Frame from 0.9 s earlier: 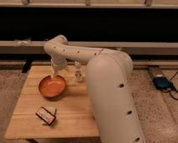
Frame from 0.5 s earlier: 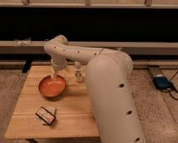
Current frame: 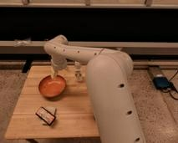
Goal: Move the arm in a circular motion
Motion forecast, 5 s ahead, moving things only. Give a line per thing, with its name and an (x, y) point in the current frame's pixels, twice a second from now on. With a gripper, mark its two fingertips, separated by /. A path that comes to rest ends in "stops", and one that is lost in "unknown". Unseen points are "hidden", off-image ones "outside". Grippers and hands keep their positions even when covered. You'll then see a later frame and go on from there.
robot's right gripper: (68, 74)/(53, 81) (68, 74)/(53, 81) (68, 74)/(53, 81) (67, 73)/(53, 81) (58, 72)/(43, 83) (45, 81)/(29, 97) (52, 94)/(35, 113) (78, 100)/(60, 115) (104, 97)/(87, 105) (116, 85)/(98, 90) (111, 70)/(94, 75)

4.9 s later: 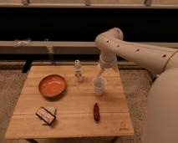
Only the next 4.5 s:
robot's right gripper: (114, 73)/(97, 78) (97, 60)/(81, 67) (78, 54)/(63, 64) (55, 59)/(41, 73) (36, 71)/(23, 91) (35, 86)/(20, 109) (59, 90)/(43, 108) (87, 87)/(71, 98) (99, 80)/(83, 88) (103, 72)/(87, 80)

